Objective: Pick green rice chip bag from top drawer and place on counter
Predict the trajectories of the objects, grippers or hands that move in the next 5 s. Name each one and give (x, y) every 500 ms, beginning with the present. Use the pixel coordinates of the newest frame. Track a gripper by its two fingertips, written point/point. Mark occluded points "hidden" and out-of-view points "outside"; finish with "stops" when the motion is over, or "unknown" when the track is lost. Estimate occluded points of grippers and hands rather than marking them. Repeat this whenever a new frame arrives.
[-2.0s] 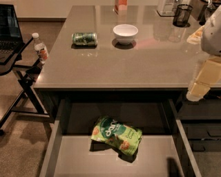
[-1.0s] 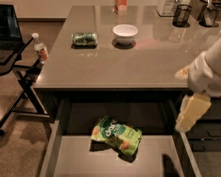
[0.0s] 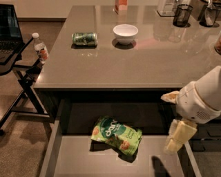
green rice chip bag: (117, 135) (117, 135) (117, 135) (117, 135) (117, 135) (117, 135) (117, 135) (117, 135) (116, 133) (114, 131) (113, 131)
white robot gripper with yellow fingers: (162, 97)/(167, 151) (152, 105)/(153, 159) (149, 105)/(145, 160) (146, 104)/(140, 159) (143, 105)/(137, 159) (138, 109)/(130, 159) (134, 112)/(123, 158) (129, 114)/(118, 157) (124, 118)/(116, 151) (122, 122)/(115, 144) (121, 123)/(116, 142)

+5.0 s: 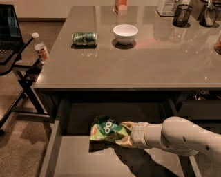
green rice chip bag: (113, 131) (117, 128) (127, 115) (141, 100) (148, 85) (150, 69) (149, 51) (143, 44) (135, 51) (129, 59) (129, 59)
white robot gripper with yellow fingers: (121, 123)/(116, 142) (124, 120)/(121, 137) (134, 106)/(132, 124) (148, 87)/(146, 101) (156, 71)/(154, 83) (159, 56)/(156, 67) (155, 39)/(153, 49) (149, 32)/(146, 41) (140, 39)/(138, 49) (136, 48)/(134, 58) (136, 48)/(134, 58)

